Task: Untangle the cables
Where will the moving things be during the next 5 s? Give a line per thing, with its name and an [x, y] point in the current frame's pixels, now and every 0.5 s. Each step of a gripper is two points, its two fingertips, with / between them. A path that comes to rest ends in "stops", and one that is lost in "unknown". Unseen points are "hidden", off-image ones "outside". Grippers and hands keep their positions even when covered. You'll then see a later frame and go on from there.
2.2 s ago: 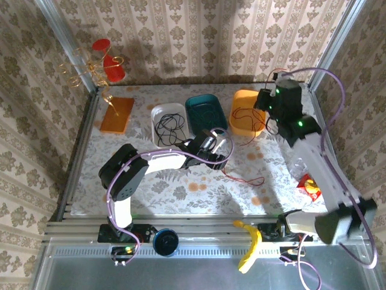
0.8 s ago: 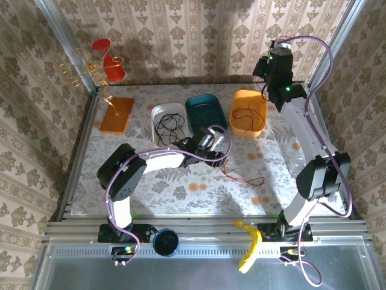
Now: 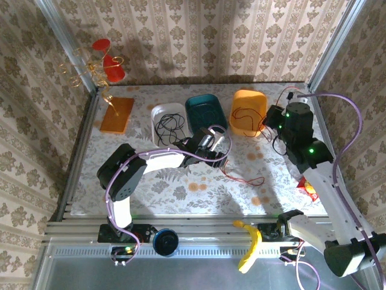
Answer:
red cable: [259, 129] [260, 127] [260, 120] [265, 111] [273, 127] [265, 111] [254, 110] [248, 118] [248, 115] [247, 112] [247, 112]
robot's left gripper: [212, 151]/[224, 158] [212, 151]/[224, 158] [213, 150]/[225, 157] [214, 149]/[226, 156] [214, 149]/[226, 156] [214, 149]/[226, 156] [212, 148]/[224, 155] [212, 149]/[224, 156] [211, 150]/[224, 158] [200, 149]/[213, 155] [197, 139]/[211, 144]
robot's right gripper: [273, 108]/[273, 108] [275, 107]/[275, 107] [280, 95]/[280, 95] [287, 85]/[287, 85] [290, 91]/[290, 91] [272, 63]/[273, 63] [257, 80]/[258, 80] [252, 103]/[252, 103] [253, 105]/[261, 108] [232, 169]/[242, 167] [227, 181]/[237, 178]

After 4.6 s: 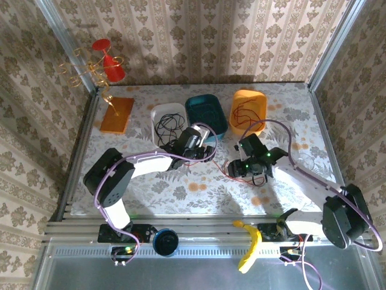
red cable: [232, 175] [235, 174] [238, 174] [251, 150] [256, 127] [253, 120] [249, 115] [248, 115] [247, 117] [249, 119] [249, 120]
robot's right gripper: [231, 172]/[242, 170] [225, 181]/[235, 178] [233, 177]/[233, 177] [248, 143]/[249, 143] [257, 122]/[258, 122] [254, 113]/[254, 113] [249, 98]/[250, 98] [246, 107]/[246, 107] [248, 113]/[249, 113] [247, 101]/[253, 105] [239, 115]/[243, 117]

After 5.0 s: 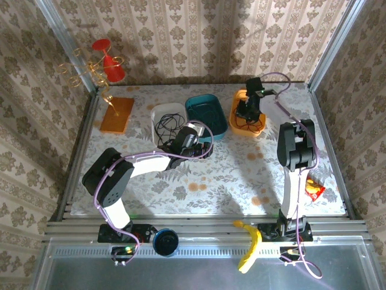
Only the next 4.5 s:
orange plastic bin: [248, 113] [249, 119] stops
robot's left gripper: [196, 142]/[210, 145] [196, 142]/[210, 146] [197, 143]/[212, 147] [197, 143]/[212, 147] [197, 141]/[211, 145] [175, 131]/[196, 134] [103, 145]/[125, 138] [101, 152]/[122, 147] [105, 142]/[127, 138] [111, 140]/[132, 138]
robot's right gripper: [239, 116]/[243, 118] [238, 133]/[242, 135] [238, 128]/[243, 129] [250, 133]/[255, 134] [243, 132]/[248, 133] [254, 122]/[261, 124] [264, 137]/[286, 141] [264, 132]/[285, 134] [259, 134]/[279, 135] [258, 134]/[279, 135]

